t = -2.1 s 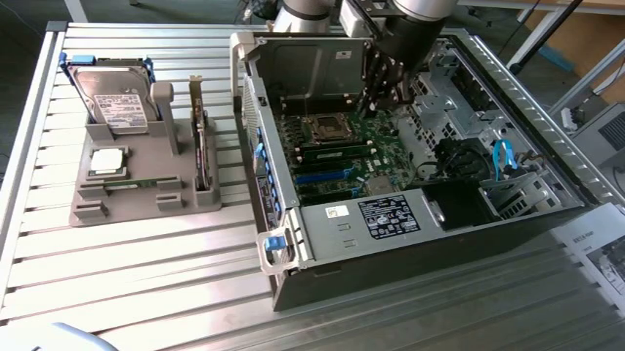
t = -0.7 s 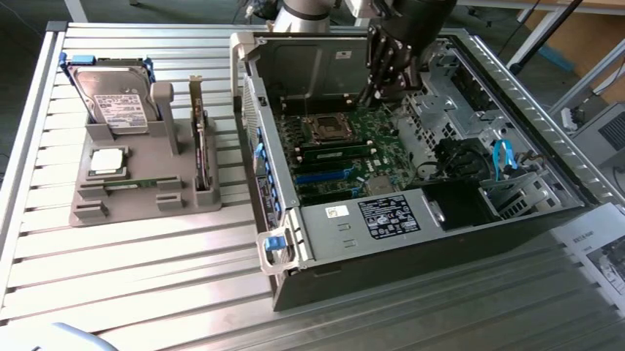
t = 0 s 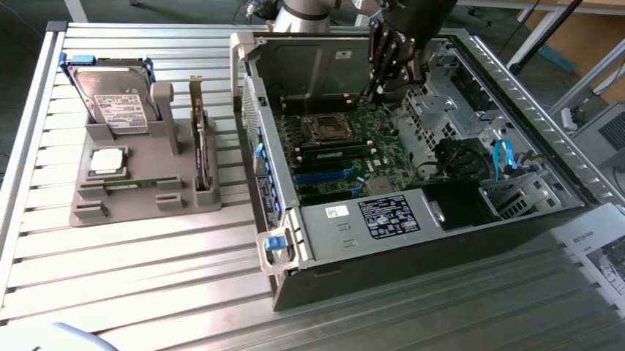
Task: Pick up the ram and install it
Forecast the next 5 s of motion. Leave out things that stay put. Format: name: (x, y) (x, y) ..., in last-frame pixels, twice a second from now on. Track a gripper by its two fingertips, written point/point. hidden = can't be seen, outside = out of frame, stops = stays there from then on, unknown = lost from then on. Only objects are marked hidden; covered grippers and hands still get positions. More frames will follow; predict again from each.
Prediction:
gripper: (373, 94)/(375, 99) (373, 94)/(375, 98) (373, 93)/(376, 97) (374, 92)/(376, 97) (374, 92)/(376, 97) (374, 92)/(376, 97) (375, 94)/(375, 94) (375, 94)/(375, 94) (378, 94)/(378, 94) (383, 94)/(383, 94) (388, 93)/(388, 93)

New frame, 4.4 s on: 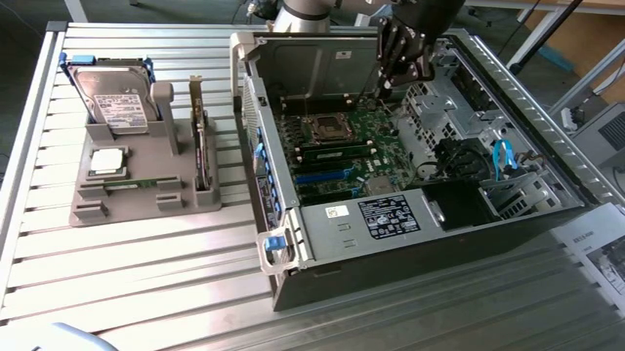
gripper: (382, 94)/(382, 94) (387, 93)/(387, 93) (391, 93)/(392, 93) (395, 93)/(395, 93) (398, 93)/(398, 93) (398, 93)/(398, 93) (398, 94)/(398, 94) (397, 96)/(397, 96) (395, 99)/(395, 99) (394, 102)/(394, 102) (392, 105)/(392, 105)

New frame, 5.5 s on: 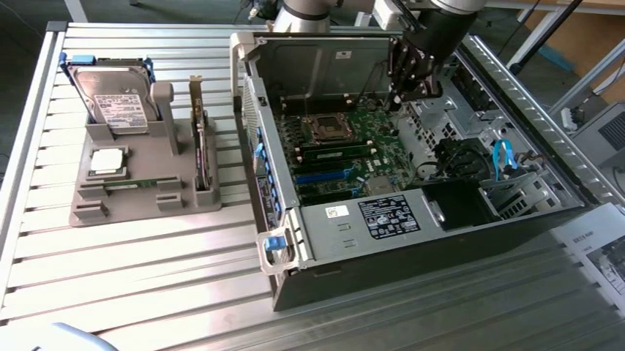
gripper: (391, 107)/(391, 108) (390, 110)/(390, 110) (388, 113)/(388, 113) (387, 116)/(387, 116) (386, 118)/(386, 118) (385, 120)/(385, 121) (384, 122)/(384, 123) (383, 125)/(383, 125) (382, 127)/(382, 127) (381, 129)/(381, 129) (379, 132)/(379, 132)

